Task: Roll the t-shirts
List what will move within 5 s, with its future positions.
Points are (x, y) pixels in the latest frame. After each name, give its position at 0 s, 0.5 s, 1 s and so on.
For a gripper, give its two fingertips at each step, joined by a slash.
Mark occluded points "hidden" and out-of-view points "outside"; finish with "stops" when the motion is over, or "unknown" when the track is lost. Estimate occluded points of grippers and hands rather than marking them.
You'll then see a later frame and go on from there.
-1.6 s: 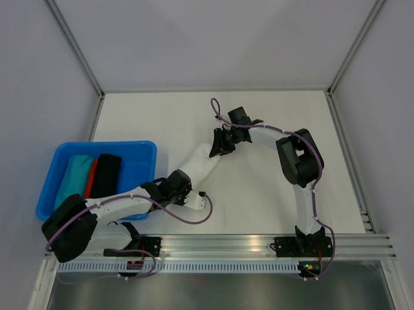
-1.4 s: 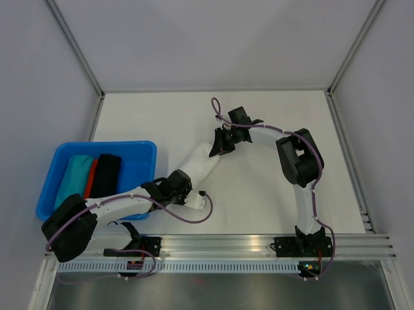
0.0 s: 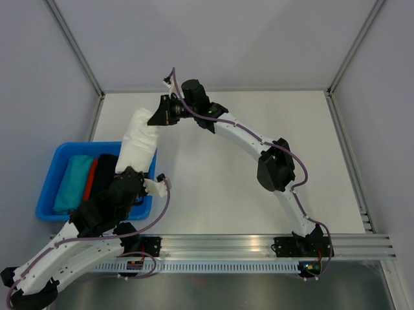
rolled white t-shirt: (138, 143) (131, 173) (132, 176) (135, 179) (137, 182) (140, 184) stops
robot's left gripper: (132, 168)/(132, 168) (126, 199)/(126, 199) (128, 201)/(128, 201) (132, 202)/(132, 202) (139, 185)/(139, 203) (134, 183)/(134, 200) (138, 188)/(138, 188) (141, 168)/(141, 168) (147, 165)/(147, 165) (143, 157)/(143, 157) (132, 193)/(132, 193)
robot's right gripper: (149, 124)/(150, 124) (136, 156)/(136, 156) (139, 156)/(140, 156) (138, 155)/(145, 150) (140, 143)/(149, 136) (138, 139)/(148, 132) (151, 129)/(158, 125) (172, 129)/(180, 124) (202, 115)/(211, 112) (210, 122)/(220, 118) (212, 125)/(222, 121)

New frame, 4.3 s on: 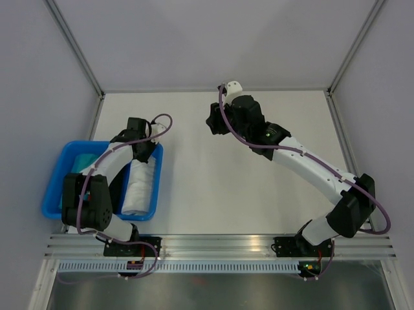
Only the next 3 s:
robot's left gripper: (146, 158)/(146, 158) (134, 175)/(134, 175) (130, 192)/(130, 192) (92, 139)/(92, 139) (82, 156)/(82, 156) (83, 155)/(83, 155) (77, 154)/(91, 154)
robot's right gripper: (207, 120)/(217, 117) (211, 125)/(221, 121) (212, 125)/(222, 121) (239, 118)/(260, 115) (279, 135)/(299, 139) stops

